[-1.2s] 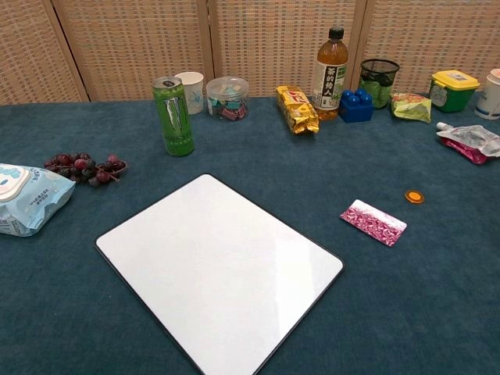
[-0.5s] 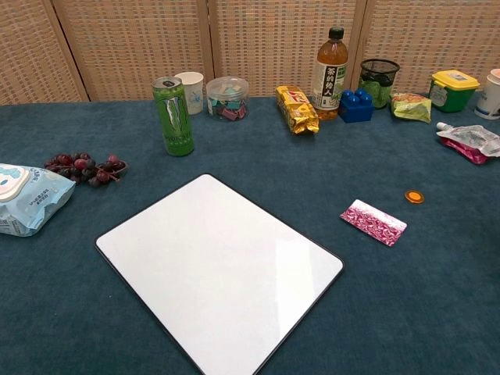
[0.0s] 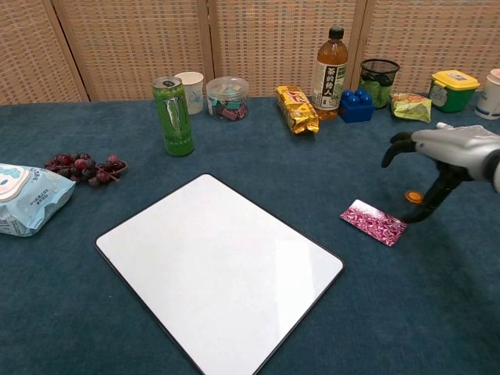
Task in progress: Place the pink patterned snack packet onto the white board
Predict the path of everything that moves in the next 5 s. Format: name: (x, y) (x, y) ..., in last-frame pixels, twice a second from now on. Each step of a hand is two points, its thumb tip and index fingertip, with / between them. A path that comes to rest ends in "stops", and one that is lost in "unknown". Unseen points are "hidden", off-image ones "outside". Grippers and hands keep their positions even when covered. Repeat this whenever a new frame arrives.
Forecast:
pink patterned packet: (373, 223) (373, 223) (375, 219) (376, 216) (376, 216) (366, 214) (321, 213) (276, 236) (269, 248) stops
silver robot hand: (402, 220)/(384, 166) (365, 233)/(347, 179) (376, 234)/(359, 180) (386, 234)/(371, 183) (385, 236)/(377, 196) (375, 231)/(373, 203) (332, 229)/(332, 202) (291, 242)/(287, 183) (334, 204)/(317, 142) (396, 187)/(385, 155) (407, 193)/(400, 172)

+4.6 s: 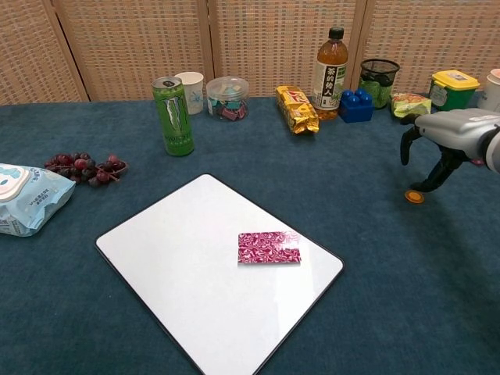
round orange magnet: (414, 196) (414, 196) (414, 196) (414, 196) (413, 196) (395, 193) (310, 212) (282, 223) (276, 241) (276, 251) (276, 251)
silver robot hand: (412, 187)/(405, 163) (405, 195)/(398, 175) (414, 204)/(408, 183) (415, 207)/(410, 188) (412, 207)/(409, 189) (393, 203)/(391, 186) (311, 223)/(305, 204) (283, 235)/(277, 215) (279, 256)/(271, 226) (275, 257)/(258, 211) (340, 194)/(315, 134)

